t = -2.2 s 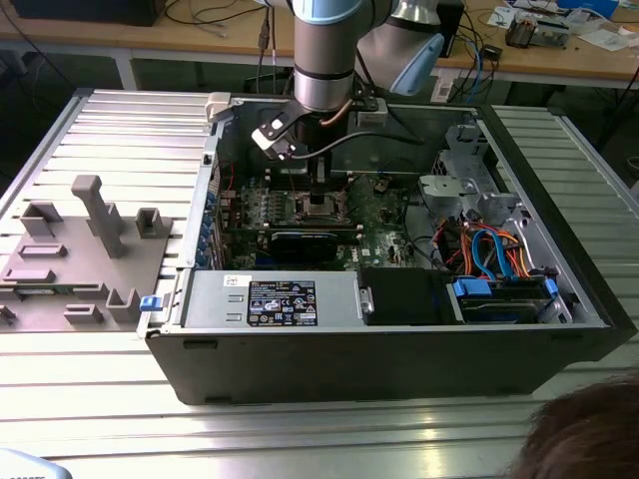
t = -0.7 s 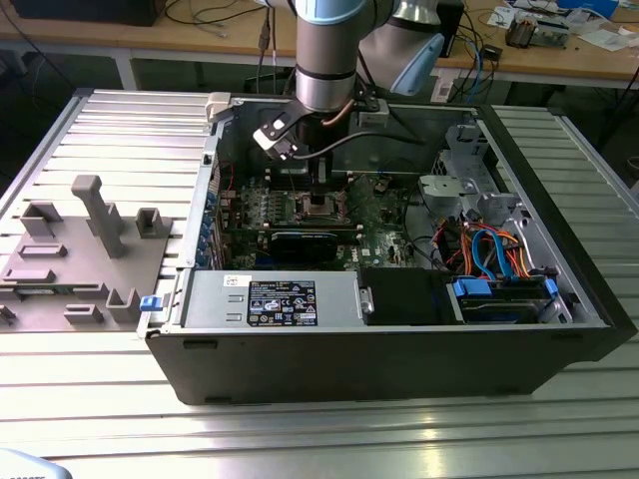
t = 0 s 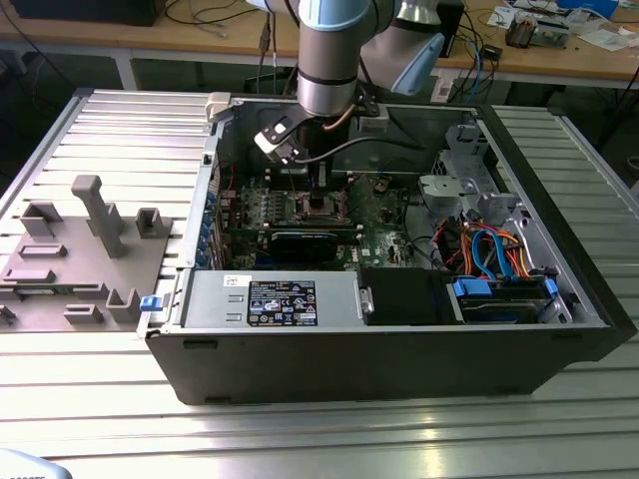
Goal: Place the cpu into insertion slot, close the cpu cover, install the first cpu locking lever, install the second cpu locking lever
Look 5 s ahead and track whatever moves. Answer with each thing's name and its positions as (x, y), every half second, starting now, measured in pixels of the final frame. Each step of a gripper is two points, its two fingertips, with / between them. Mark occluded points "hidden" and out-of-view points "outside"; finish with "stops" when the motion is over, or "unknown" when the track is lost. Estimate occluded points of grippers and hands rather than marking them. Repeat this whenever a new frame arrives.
gripper: (316, 205)/(316, 204) (317, 205)/(317, 205) (316, 206)/(316, 206) (320, 204)/(320, 203) (323, 200)/(323, 200) (324, 193)/(324, 193) (325, 187)/(325, 187) (326, 176)/(326, 175) (327, 169)/(327, 169) stops

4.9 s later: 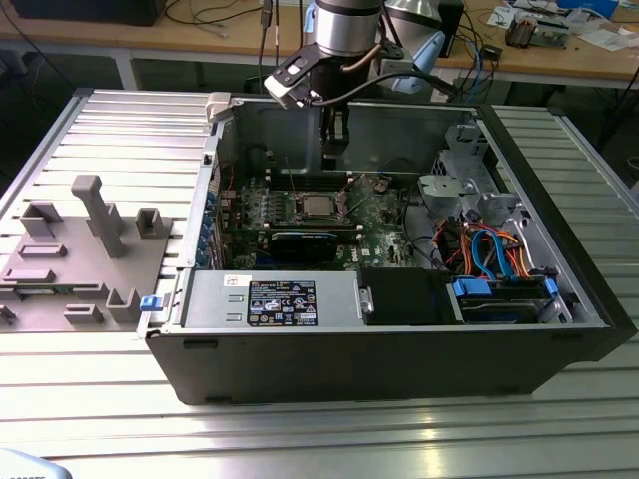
gripper: (327, 168)/(327, 167) (328, 168)/(328, 167) (331, 168)/(331, 167) (336, 168)/(336, 168) (347, 168)/(347, 168) (356, 168)/(356, 168) (364, 168)/(364, 168) (373, 168)/(373, 168) (381, 168)/(381, 168) (391, 169)/(391, 168) (393, 171)/(393, 170)

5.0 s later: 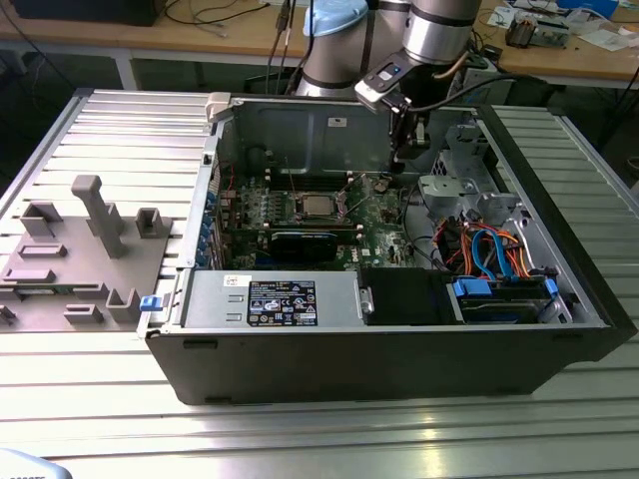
gripper: (393, 171)/(393, 170) (392, 174)/(392, 174) (390, 177)/(390, 177) (386, 178)/(386, 178) (378, 178)/(378, 178) (374, 178)/(374, 178) (370, 178)/(370, 178) (366, 178)/(366, 178) (361, 178)/(361, 178) stops

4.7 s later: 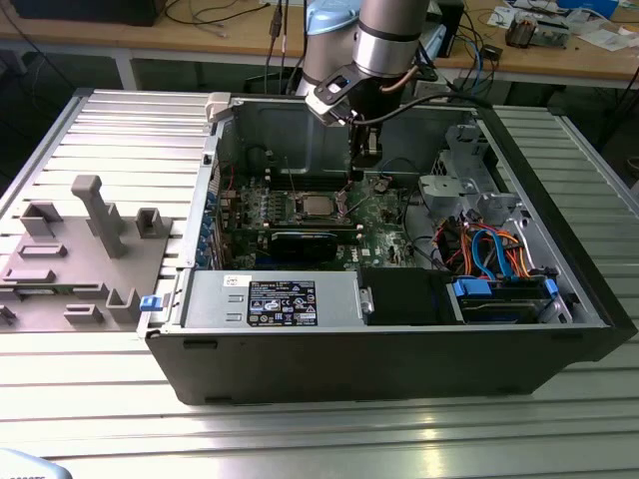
metal CPU cover frame: (354, 194) (354, 194) (354, 193) (353, 193) (351, 192) (350, 192) (344, 191) (336, 194) (323, 204) stops
gripper: (354, 178)/(354, 178) (361, 178)/(361, 178) (374, 179)/(374, 178) (380, 181)/(380, 181) (377, 185)/(377, 184) (369, 185)/(369, 184) (360, 184)/(360, 184) (350, 184)/(349, 184) (343, 184)/(343, 184) (339, 184)/(339, 184) (335, 184)/(335, 184)

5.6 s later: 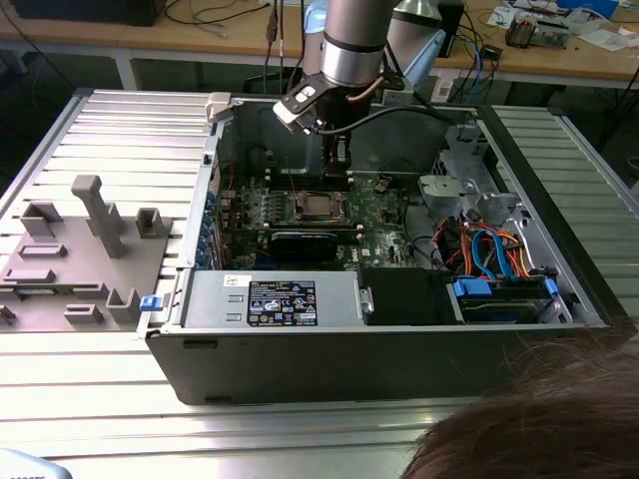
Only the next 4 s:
gripper: (329, 184)/(329, 184) (325, 184)/(325, 184) (322, 184)/(322, 184) (319, 184)/(319, 184) (317, 184)/(316, 183) (312, 184)/(312, 184) (309, 184)/(309, 184) (307, 186)/(307, 186) (307, 192)/(306, 191)

